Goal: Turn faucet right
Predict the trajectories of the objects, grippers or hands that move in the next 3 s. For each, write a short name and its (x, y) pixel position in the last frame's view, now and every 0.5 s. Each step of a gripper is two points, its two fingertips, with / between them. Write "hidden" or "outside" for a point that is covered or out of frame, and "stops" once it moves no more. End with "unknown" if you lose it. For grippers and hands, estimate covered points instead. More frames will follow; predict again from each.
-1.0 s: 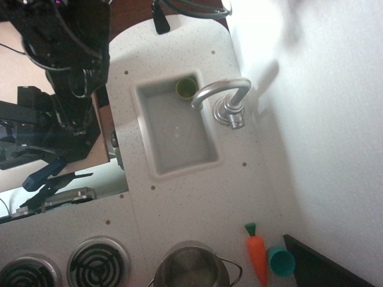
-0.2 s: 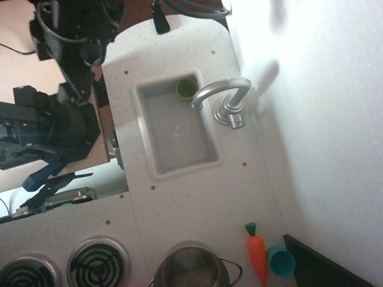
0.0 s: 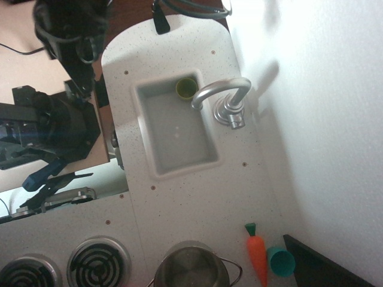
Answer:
silver faucet: (225, 100) (225, 100) (225, 100) (226, 102) (227, 104) (235, 110) (238, 111)
black robot gripper: (82, 102)/(92, 96) (119, 87)/(135, 81) (142, 78)/(156, 71) (178, 88)/(190, 81) (214, 97)/(224, 91) (215, 138)/(234, 107) (205, 168)/(231, 137)

